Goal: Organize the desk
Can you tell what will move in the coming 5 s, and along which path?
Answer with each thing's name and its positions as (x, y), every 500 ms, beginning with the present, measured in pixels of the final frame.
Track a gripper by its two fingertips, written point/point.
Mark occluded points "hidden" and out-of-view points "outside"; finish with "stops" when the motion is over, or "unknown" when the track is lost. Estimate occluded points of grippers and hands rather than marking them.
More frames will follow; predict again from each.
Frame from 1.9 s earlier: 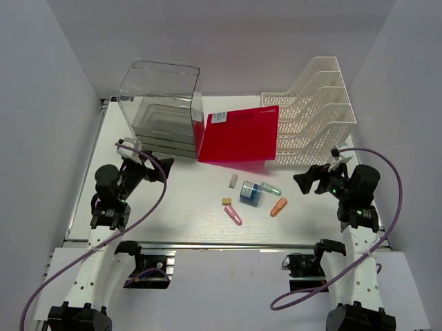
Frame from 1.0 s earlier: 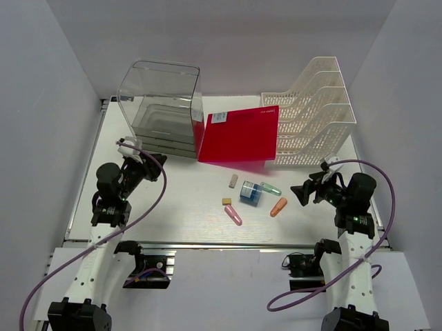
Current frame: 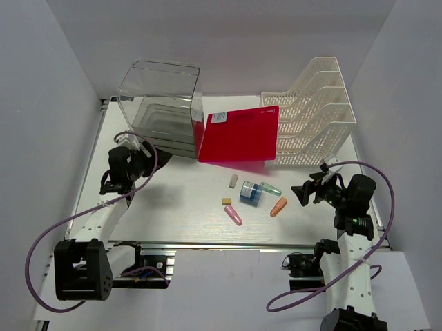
clear hinged organizer lid: (159, 101) (159, 101) (159, 101) (159, 101) (159, 101) (159, 101) (159, 101) (160, 98) (160, 95) (159, 93) (158, 91)
robot's left gripper: (158, 162)/(170, 154) (159, 150)/(160, 145) (157, 146)/(158, 140) (157, 136)/(158, 132) (158, 134)/(158, 131) (158, 132)/(158, 130) (158, 131)/(158, 130) (156, 129)/(156, 128) (155, 124)/(155, 124) (152, 122)/(152, 121) (152, 120)/(152, 120)
robot's right gripper: (292, 186)/(309, 175) (292, 186)/(310, 174) (292, 186)/(310, 174) (292, 186)/(310, 174) (292, 186)/(310, 174) (292, 186)/(310, 174) (292, 186)/(310, 174) (289, 190)/(306, 178) (289, 188)/(296, 179) (263, 199)/(268, 183) (249, 196)/(255, 177)

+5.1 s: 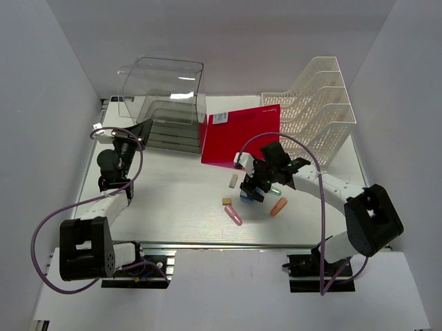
blue jar with white label: (251, 192) (251, 192) hidden hidden hidden (180, 137) (176, 124) (180, 112) (182, 110) (177, 106) (171, 111)
robot's left gripper: (152, 120)/(152, 120) (152, 119)/(151, 119) (152, 119)/(152, 119) (151, 116)/(151, 115) (149, 113)/(149, 112) (148, 110)/(148, 109) stops
robot's right gripper: (248, 197)/(254, 178) (249, 201)/(254, 185) (249, 195)/(251, 179) (230, 174)/(228, 157) (202, 167)/(197, 151) (186, 150)/(181, 136) (179, 130)/(175, 118) (184, 117)/(181, 104) (187, 118)/(183, 104) (188, 122)/(183, 105) (186, 123)/(184, 114)

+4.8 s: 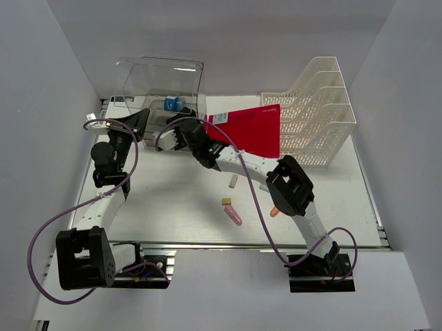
blue jar with white label: (174, 104) (168, 118) (169, 115) (170, 112) (170, 111) (170, 114) (169, 114) (169, 114) (170, 110) (169, 116) (170, 113)
clear hinged organizer lid: (157, 83) (157, 83) (160, 87) (162, 91) (164, 94) stops
clear organizer drawer: (171, 122) (171, 122) (171, 122) (171, 122) (171, 122) (171, 122) (171, 122) (171, 122) (171, 124) (170, 134) (170, 134)
robot's left gripper: (148, 109)/(148, 109) (148, 109)/(148, 109) (148, 113)/(148, 112) (152, 135)/(152, 134) (156, 156)/(160, 145) (162, 154)/(163, 153) (162, 138)/(163, 134) (166, 136)/(167, 132) (168, 136)/(168, 135) (166, 148)/(167, 146) (165, 149)/(167, 142)
robot's right gripper: (188, 124)/(184, 109) (183, 130)/(183, 130) (199, 163)/(199, 163) (234, 157)/(234, 157) (236, 158)/(240, 145) (244, 199)/(244, 199) (246, 194)/(247, 188) (248, 193)/(249, 186) (248, 192)/(250, 185) (249, 195)/(251, 185) (251, 193)/(253, 184)

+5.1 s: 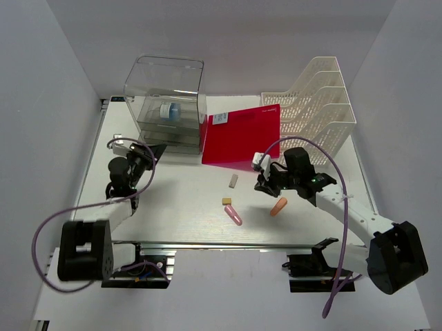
pink highlighter: (233, 215) (233, 215) (233, 215) (233, 215) (233, 215) (227, 210) (202, 190) (180, 164) (171, 139) (167, 134) (166, 135)
robot's left gripper: (165, 145)/(165, 145) (175, 174)/(180, 172) (202, 203)/(213, 202) (221, 211)/(239, 209) (224, 216)/(239, 212) (227, 216)/(236, 214) (211, 205)/(217, 204) (175, 161)/(179, 157) (167, 137)/(169, 132) (163, 134)/(164, 129) (163, 141)/(165, 128)
robot's right gripper: (254, 187)/(255, 187) (269, 178)/(279, 169) (278, 172)/(287, 166) (279, 172)/(288, 166) (282, 170)/(290, 163) (284, 169)/(293, 162) (282, 170)/(291, 162) stops

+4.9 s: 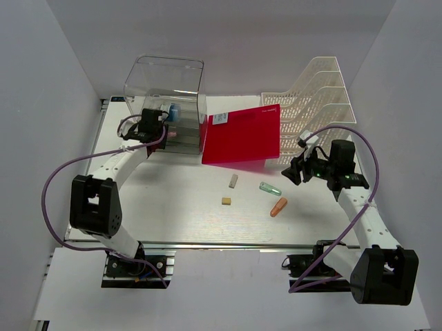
robot's left gripper: (163, 139)/(165, 129) (167, 135)/(168, 131) (184, 155)/(187, 156) (153, 146)/(172, 150) (142, 149)/(163, 150) (140, 148)/(160, 149) (128, 149)/(150, 147) (123, 151)/(146, 147) stops
robot's right gripper: (282, 171)/(290, 162) (278, 182)/(285, 168) (278, 205)/(278, 196) (284, 212)/(280, 200) (282, 208)/(277, 195) (277, 209)/(274, 204) (256, 184)/(254, 179) (204, 152)/(205, 146) (184, 140)/(186, 135) stops

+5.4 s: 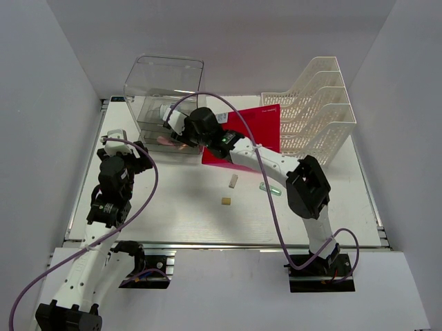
green highlighter: (271, 189) (271, 189) (271, 189) (271, 189) hidden hidden (254, 177) hidden hidden hidden hidden
robot's left gripper: (122, 152)/(145, 148) (129, 151)/(142, 149) (156, 152)/(164, 153) (154, 151)/(171, 155) (154, 151)/(171, 155) (154, 151)/(171, 155) (153, 150)/(169, 155) (137, 149)/(155, 150) (135, 149)/(153, 150) (135, 149)/(154, 150) (141, 150)/(150, 150)
robot's right gripper: (182, 135)/(185, 126) (190, 149)/(190, 149) (255, 182)/(263, 170) (271, 198)/(279, 184) (270, 196)/(275, 186) (268, 192)/(270, 188) (231, 163)/(232, 157) (197, 157)/(198, 151) (177, 136)/(179, 131) (179, 140)/(181, 134) (182, 142)/(182, 142)

